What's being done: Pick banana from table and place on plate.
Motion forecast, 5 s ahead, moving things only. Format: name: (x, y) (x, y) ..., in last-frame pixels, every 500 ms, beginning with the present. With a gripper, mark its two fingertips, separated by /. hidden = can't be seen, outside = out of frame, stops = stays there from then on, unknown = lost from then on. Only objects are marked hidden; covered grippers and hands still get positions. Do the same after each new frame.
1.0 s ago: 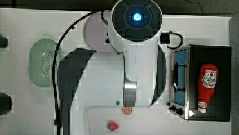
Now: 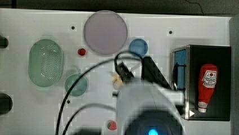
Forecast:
gripper: (140, 95)/(124, 72) (129, 92)/(119, 77) (128, 85)/(118, 73) (128, 89)/(117, 78) (123, 88)/(115, 81) (121, 82)/(117, 78) (122, 81)/(118, 77) (122, 72)/(115, 67) (121, 59)/(114, 53) (109, 39)/(102, 35) (106, 34)/(100, 30)

